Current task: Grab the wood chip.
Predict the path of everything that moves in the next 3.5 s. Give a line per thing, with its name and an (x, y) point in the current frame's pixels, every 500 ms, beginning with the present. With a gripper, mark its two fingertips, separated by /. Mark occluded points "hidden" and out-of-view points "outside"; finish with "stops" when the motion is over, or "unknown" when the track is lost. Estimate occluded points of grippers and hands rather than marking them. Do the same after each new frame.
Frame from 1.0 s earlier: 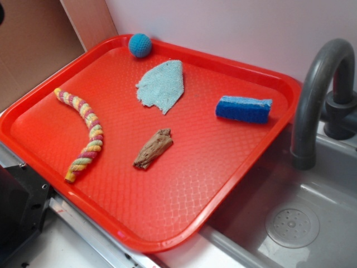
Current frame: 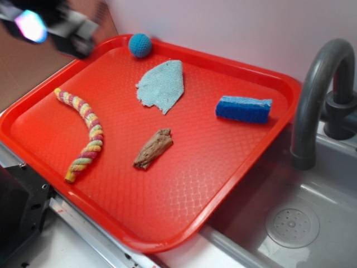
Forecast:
brown wood chip: (153, 149) (153, 149) (153, 149) (153, 149) (153, 149) (154, 150) (144, 149) (125, 83)
black robot gripper: (37, 42)/(80, 57) (102, 89)/(144, 113) (127, 109)/(165, 132) (139, 131)/(172, 155) (143, 145)/(175, 173) (149, 143)/(173, 163) (140, 142)/(160, 158) (120, 77)/(138, 85)

